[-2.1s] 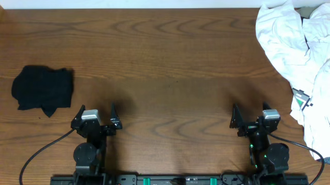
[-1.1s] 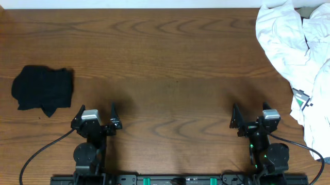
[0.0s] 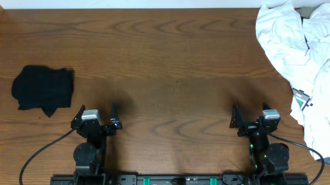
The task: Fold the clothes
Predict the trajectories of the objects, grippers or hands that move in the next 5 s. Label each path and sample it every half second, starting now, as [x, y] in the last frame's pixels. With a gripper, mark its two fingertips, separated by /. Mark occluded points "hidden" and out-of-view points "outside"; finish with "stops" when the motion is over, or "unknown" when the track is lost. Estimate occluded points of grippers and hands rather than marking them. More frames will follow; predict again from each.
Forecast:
white T-shirt with robot print: [304, 73] [304, 73] [304, 73] [304, 73] [304, 73] [304, 73] [304, 72] [304, 72] [304, 72] [276, 76] [251, 78]
robot's left gripper: [86, 105]/[113, 103] [89, 105]/[115, 103] [92, 108]/[117, 104] [90, 114]/[117, 108] stops
robot's right gripper: [235, 104]/[263, 103] [233, 106]/[260, 103] [236, 104]/[265, 101] [233, 87]/[261, 85] [297, 73]/[327, 86] [310, 93]/outside [310, 94]/[326, 103] [318, 97]/[328, 103] [319, 98]/[319, 98] [264, 60]/[264, 60] [201, 95]/[205, 92]

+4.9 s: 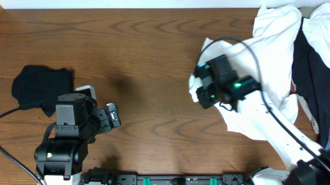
white T-shirt with robot print: [252, 78] [249, 79] [249, 79] [249, 79] [249, 79] [249, 79] [240, 78] [200, 76] [167, 74] stops
robot's left gripper: [90, 114]/[117, 107] [96, 107]/[123, 102] [152, 91]/[175, 93] [184, 97]/[204, 96] [194, 98]/[211, 97] [193, 91]/[204, 91] [198, 90]/[198, 90] [157, 80]/[157, 80] [103, 84]/[121, 72] [125, 126]/[147, 116] [135, 136]/[153, 125]
robot's right gripper: [199, 95]/[204, 93] [232, 79]/[245, 78] [270, 89]/[292, 97] [270, 92]/[293, 100] [270, 93]/[292, 100] stops

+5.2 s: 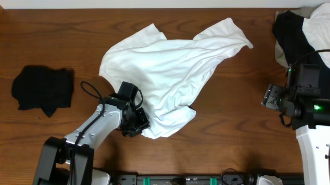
white T-shirt with robot print: [165, 74] [157, 73] [153, 73] [153, 73] [164, 86] [177, 94] [180, 96] [180, 96] [184, 90] [193, 77] [186, 80]
robot's left gripper: [144, 130]/[149, 128] [106, 109]/[107, 109] [104, 113]/[105, 113] stops
robot's right gripper: [269, 94]/[291, 102] [256, 90]/[277, 96] [225, 68]/[243, 68] [220, 65]/[226, 65] [244, 74]/[244, 74] [247, 67]/[258, 68] [240, 92]/[265, 95] [238, 84]/[262, 87] [243, 89]/[243, 89] [263, 44]/[279, 48] [250, 81]/[267, 84]

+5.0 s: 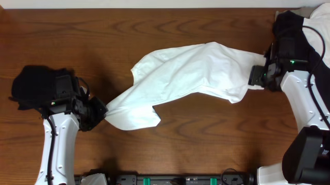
white T-shirt with robot print: [186, 80] [186, 80] [186, 80] [188, 82] [190, 84] [191, 86] [192, 88] stops
robot's left gripper: [105, 114]/[105, 114] [104, 114]/[105, 114] [104, 114]/[105, 114] [104, 114]/[105, 114] [104, 114]/[105, 113] [104, 112]/[105, 111] [102, 116]/[107, 111] [101, 132]/[114, 121] [111, 122]/[121, 116] [112, 117]/[121, 112] [109, 115]/[118, 110]
robot's right gripper: [250, 81]/[267, 84] [229, 101]/[245, 101] [229, 100]/[244, 100] [228, 99]/[241, 98] [234, 98]/[234, 98] [259, 121]/[259, 121] [262, 116]/[262, 116] stops

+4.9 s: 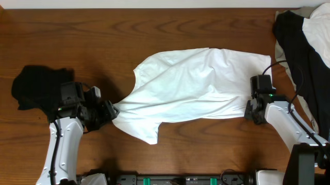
white T-shirt with robot print: [193, 89] [193, 89] [193, 89] [193, 89] [193, 89] [194, 89] [185, 84] [192, 98] [192, 101] [183, 66] [195, 16]
robot's left gripper: [109, 116]/[119, 111] [119, 115]/[128, 111] [123, 115]/[127, 113] [118, 121]/[123, 119] [122, 121]/[123, 121] [121, 114]/[122, 114] [81, 74]/[81, 74] [73, 67]/[74, 67] [74, 57]/[74, 57] outside outside
robot's right gripper: [261, 116]/[261, 116] [261, 115]/[261, 115] [261, 115]/[261, 115] [261, 115]/[261, 115] [261, 115]/[261, 115] [260, 110]/[260, 110] [315, 79]/[315, 79] outside outside [284, 26]/[284, 26] [319, 4]/[319, 4]

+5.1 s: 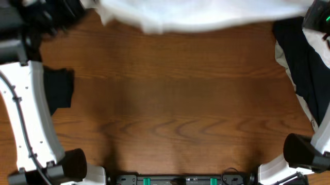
white T-shirt with robot print: [199, 5] [200, 63] [200, 83] [200, 80] [200, 78] stops
robot's left gripper: [104, 6]/[104, 6] [134, 89]/[134, 89] [122, 111]/[122, 111] [123, 95]/[123, 95] [127, 83]/[127, 83] [130, 81]/[130, 81] [128, 80]/[129, 79] [128, 80]/[128, 80] [128, 80]/[129, 80] [122, 92]/[133, 89] [131, 102]/[140, 100]
robot's right gripper: [313, 22]/[313, 22] [285, 91]/[285, 91] [290, 111]/[290, 111] [288, 100]/[288, 100] [285, 94]/[285, 94] [278, 88]/[290, 92] [277, 97]/[277, 97] [276, 89]/[276, 89] [273, 95]/[273, 95] stops

